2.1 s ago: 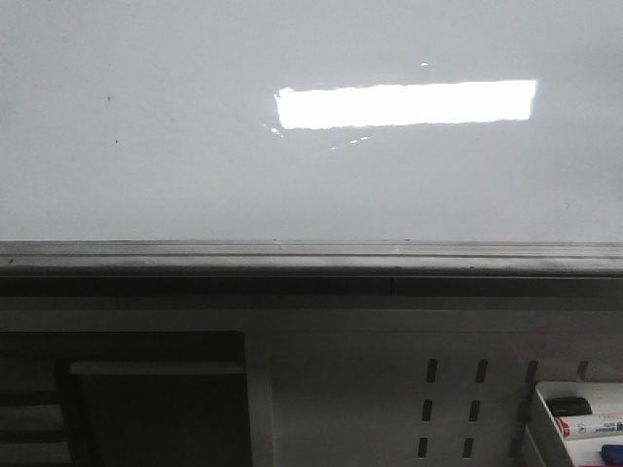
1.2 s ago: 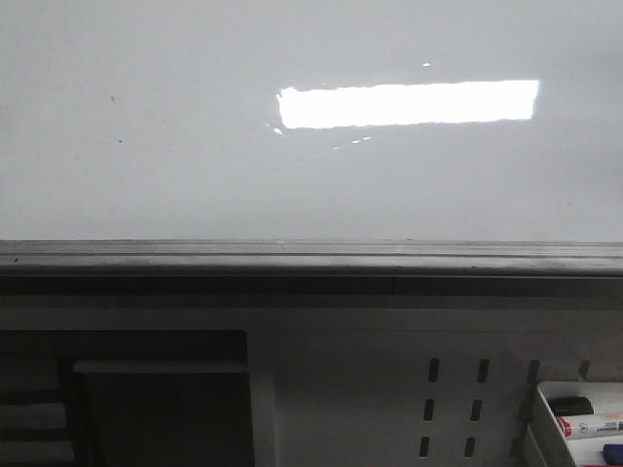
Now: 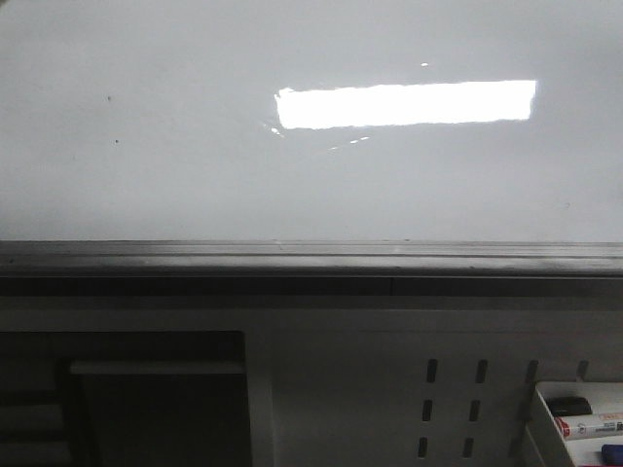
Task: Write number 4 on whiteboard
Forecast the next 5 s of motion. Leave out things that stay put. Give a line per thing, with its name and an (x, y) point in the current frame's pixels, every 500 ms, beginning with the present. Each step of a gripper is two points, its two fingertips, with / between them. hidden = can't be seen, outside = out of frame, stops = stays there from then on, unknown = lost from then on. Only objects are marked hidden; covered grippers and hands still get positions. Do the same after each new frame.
black marker wrapped in tape: hidden (149, 74) (152, 72) (153, 72) (152, 73) (150, 74) (210, 53) (311, 17) (487, 51) (479, 56) (383, 17)
robot's left gripper: outside (176, 86)/(173, 93) (185, 81)/(183, 88) (186, 80)/(184, 87) (184, 81)/(182, 88) (182, 83)/(179, 91) (181, 84)/(178, 93) outside outside outside outside
robot's right gripper: outside outside outside outside (223, 9)/(232, 5) (224, 2)/(231, 2) (227, 3)/(230, 4) outside (574, 31)/(580, 29) (538, 2)/(547, 3) outside

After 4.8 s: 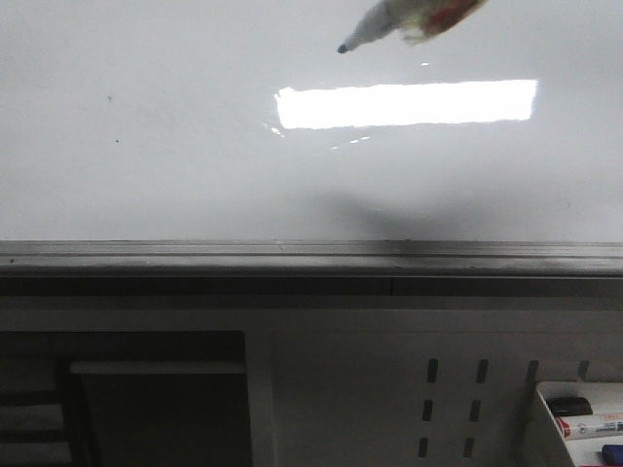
black marker wrapped in tape: (421, 5) (326, 35) (291, 76) (372, 80) (338, 64) (326, 96) (317, 79) (306, 43) (294, 7) (292, 0) (293, 0)
robot's right gripper: outside outside (325, 44)/(339, 47) (392, 47)/(405, 50) outside (346, 111)/(358, 113) outside outside stops

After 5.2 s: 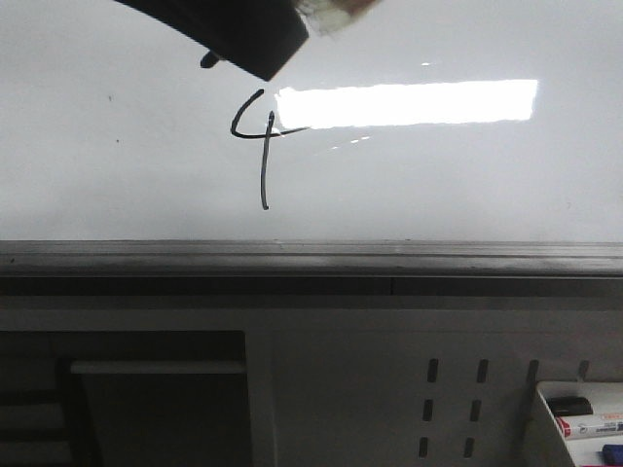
black marker wrapped in tape: (293, 0) (181, 2) (24, 0) hidden hidden hidden hidden hidden hidden hidden hidden
robot's left gripper: outside (215, 14)/(218, 17) outside outside outside outside outside outside outside outside outside

